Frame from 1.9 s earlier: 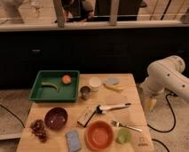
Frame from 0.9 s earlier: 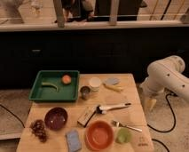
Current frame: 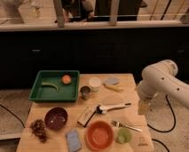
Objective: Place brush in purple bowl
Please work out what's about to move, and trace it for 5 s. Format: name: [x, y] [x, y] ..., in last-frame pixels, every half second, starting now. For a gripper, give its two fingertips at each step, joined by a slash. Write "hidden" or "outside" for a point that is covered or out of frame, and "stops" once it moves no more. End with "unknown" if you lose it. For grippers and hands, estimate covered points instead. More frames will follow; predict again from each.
robot's right gripper: [140, 114]/[136, 93] [134, 116]/[130, 95] [131, 117]/[127, 96] [129, 117]/[125, 96] [125, 116]/[122, 95] [122, 115]/[120, 95] [120, 114]/[119, 95] [119, 113]/[119, 95] [119, 114]/[119, 96] [119, 115]/[119, 98] [119, 116]/[119, 99]

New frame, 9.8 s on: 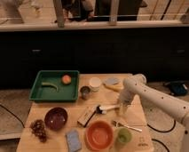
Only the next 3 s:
robot's right gripper: [120, 116]/[119, 100] [120, 116]/[119, 100] [120, 116]/[119, 100] [120, 117]/[117, 100] [119, 117]/[114, 102] [116, 113]/[114, 108] [115, 110]/[115, 109]

